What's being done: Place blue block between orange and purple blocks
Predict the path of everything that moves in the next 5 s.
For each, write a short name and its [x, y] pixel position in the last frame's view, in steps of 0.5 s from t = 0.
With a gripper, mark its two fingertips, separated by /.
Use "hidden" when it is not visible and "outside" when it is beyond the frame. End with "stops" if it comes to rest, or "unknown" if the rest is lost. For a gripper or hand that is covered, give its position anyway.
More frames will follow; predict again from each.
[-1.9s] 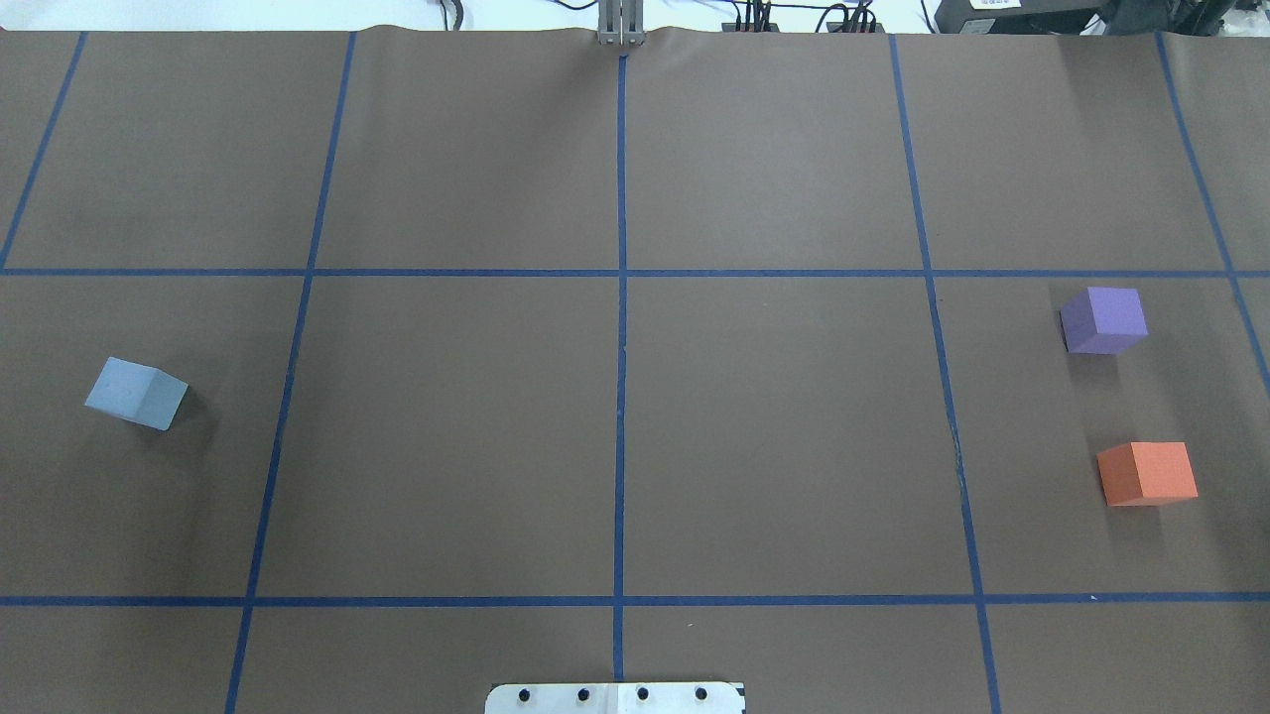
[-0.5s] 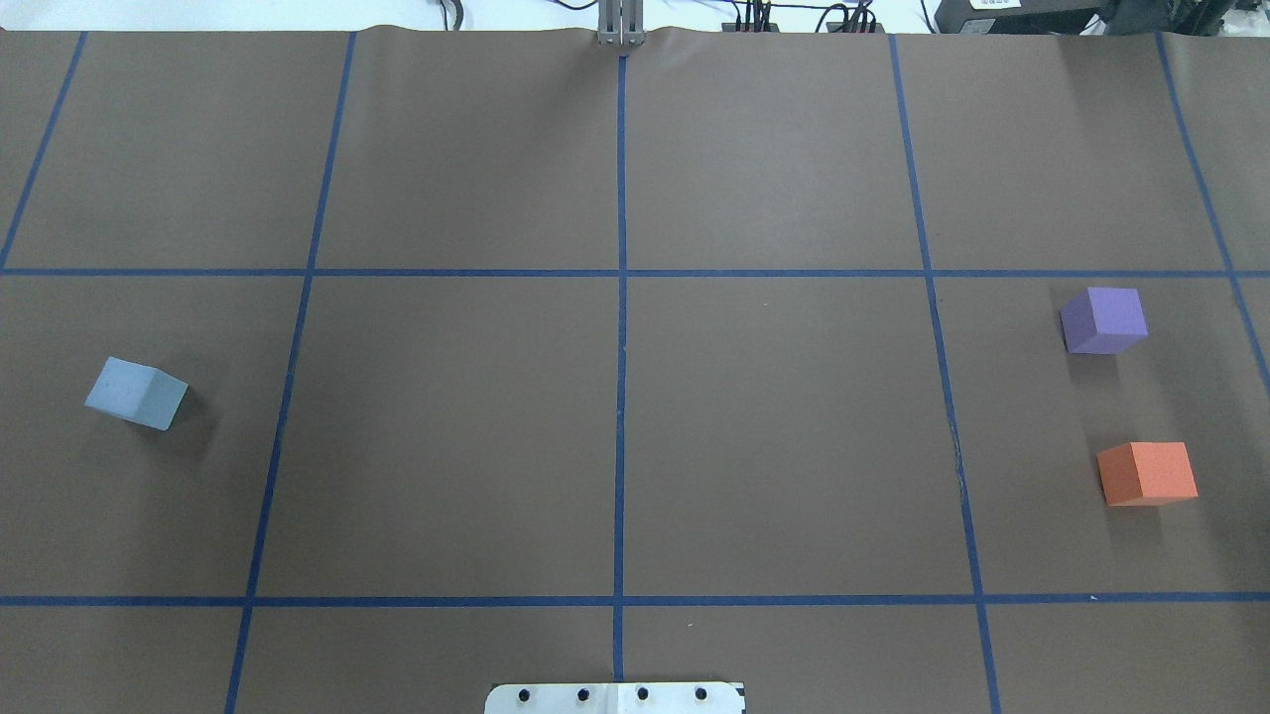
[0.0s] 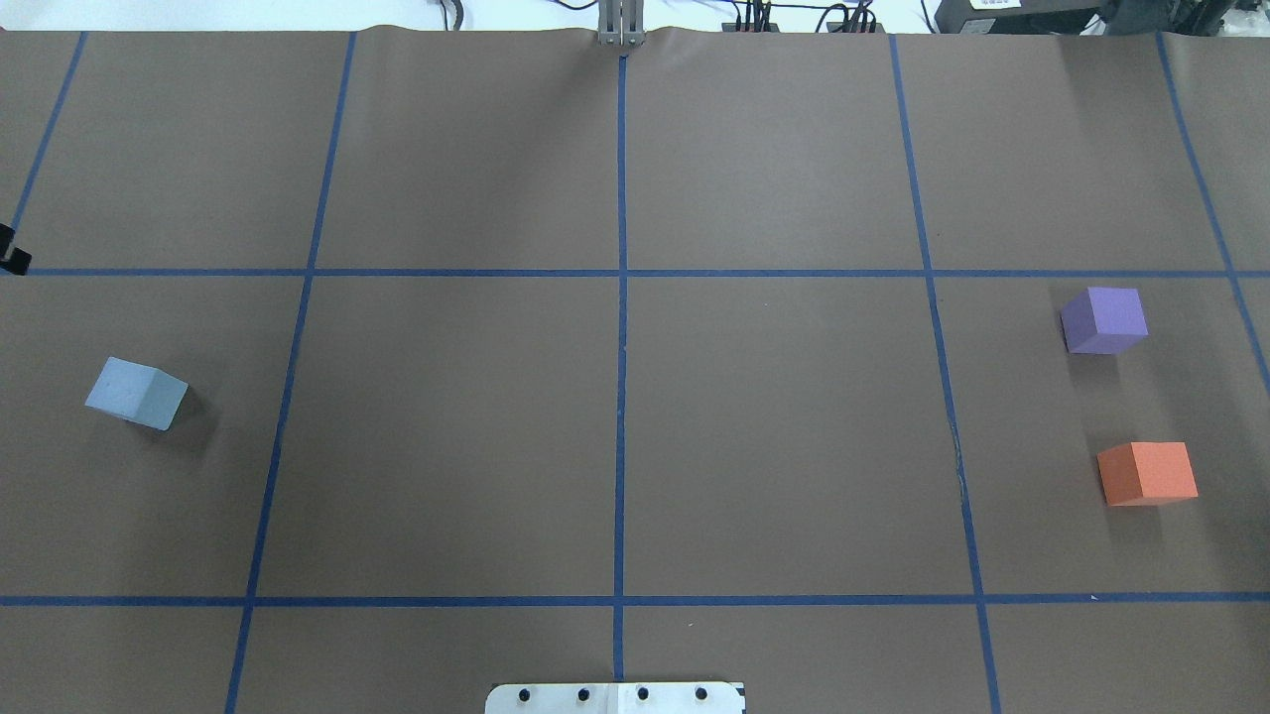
light blue block: [137, 393] [137, 393] [137, 393] [137, 394] [136, 395] [161, 393] [338, 334] [525, 300] [626, 303] stops
robot's left gripper: outside/[33, 272] [62, 343]/[140, 353] [81, 374]/[157, 388] [82, 381]/[157, 395] [97, 384]/[164, 397] [123, 392]/[171, 399] [246, 324]/[300, 325] [501, 299]/[550, 290] [601, 303]/[645, 294] [611, 304]/[655, 301] [607, 306]/[651, 305]

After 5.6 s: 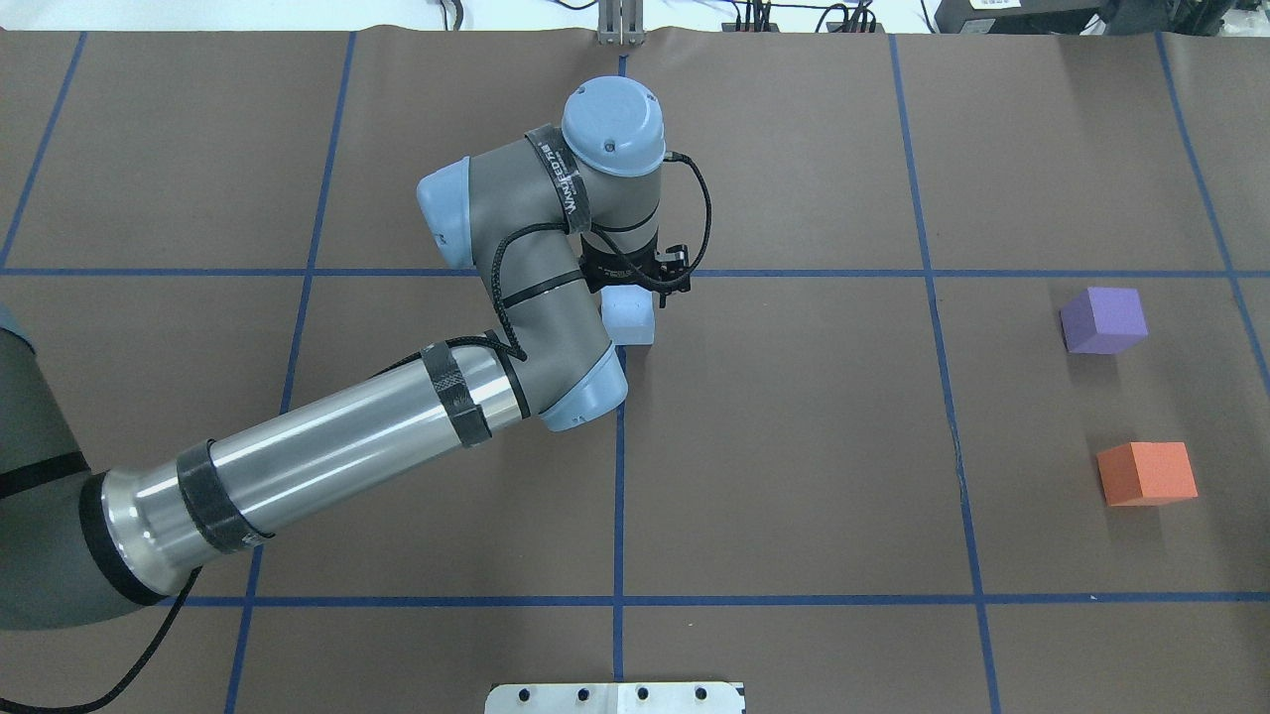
robot's left gripper: [588, 292]/[661, 289] [544, 232]/[620, 223] [408, 217]/[483, 215] [283, 197]/[357, 201] [147, 166]/[224, 177] [10, 146]/[89, 166] outside/[28, 166] outside/[24, 167] stops
robot's right gripper: outside outside [1150, 139]/[1225, 144] [940, 136]/[1025, 147] [756, 207]/[845, 214] [632, 225]/[713, 232] [599, 269]/[674, 272] [581, 303]/[653, 301] [585, 315]/[656, 310] [596, 321]/[666, 314] [594, 322]/[660, 315]

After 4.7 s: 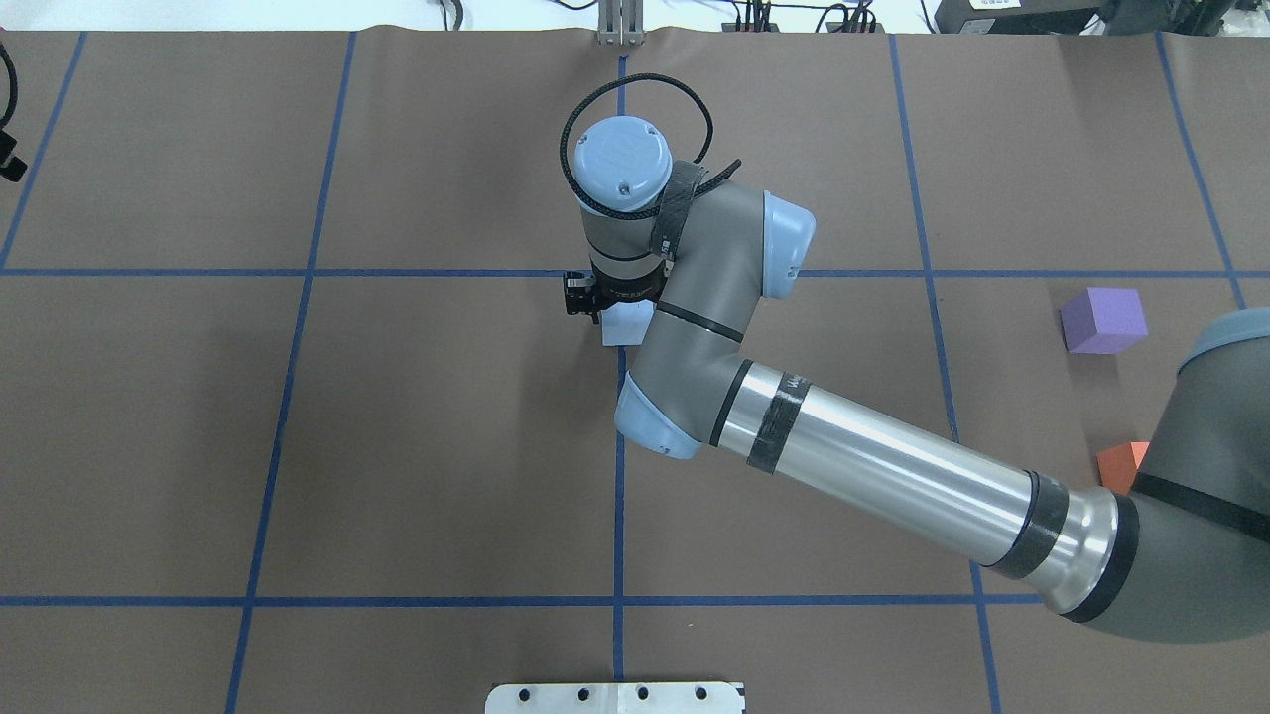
light blue block: [627, 311] [629, 313] [632, 304] [671, 272] [802, 265] [934, 276] [1020, 284] [1084, 319] [1121, 340] [1132, 348] [1137, 356]
robot's right gripper: [594, 321]/[664, 314] [597, 323]/[655, 317] [596, 314]/[640, 310] [631, 273]/[680, 272] [781, 261]/[836, 259] [907, 270]/[964, 262] [1005, 299]/[1061, 288] [1063, 332]/[1116, 320] [1093, 351]/[1143, 342] [1099, 359]/[1149, 350] [1105, 367]/[1155, 359]

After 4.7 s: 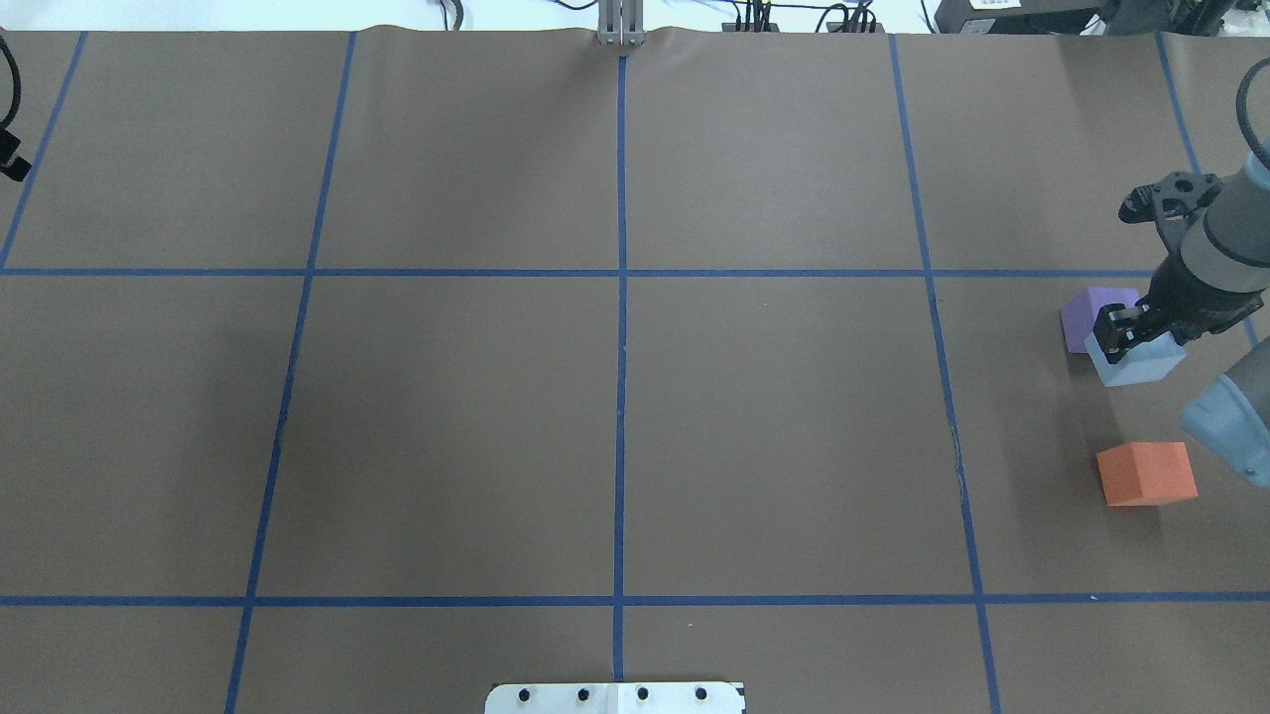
light blue block: [1135, 351] [1139, 359] [1135, 366] [1123, 377] [1115, 379] [1109, 380] stops
robot's left gripper: outside/[24, 175] outside/[24, 173] outside/[24, 171] outside/[24, 171] outside/[24, 170] outside/[24, 168] outside/[25, 168] outside/[27, 168] outside/[25, 168] outside outside
robot's right gripper: [1102, 362]/[1151, 354] [1107, 370]/[1157, 362] [1099, 381]/[1148, 373] [1089, 391]/[1137, 382] [1085, 393]/[1132, 384] [1078, 392]/[1124, 384] [1073, 395]/[1130, 386] [1084, 388]/[1160, 377] [1118, 344]/[1198, 339] [1195, 286]/outside outside

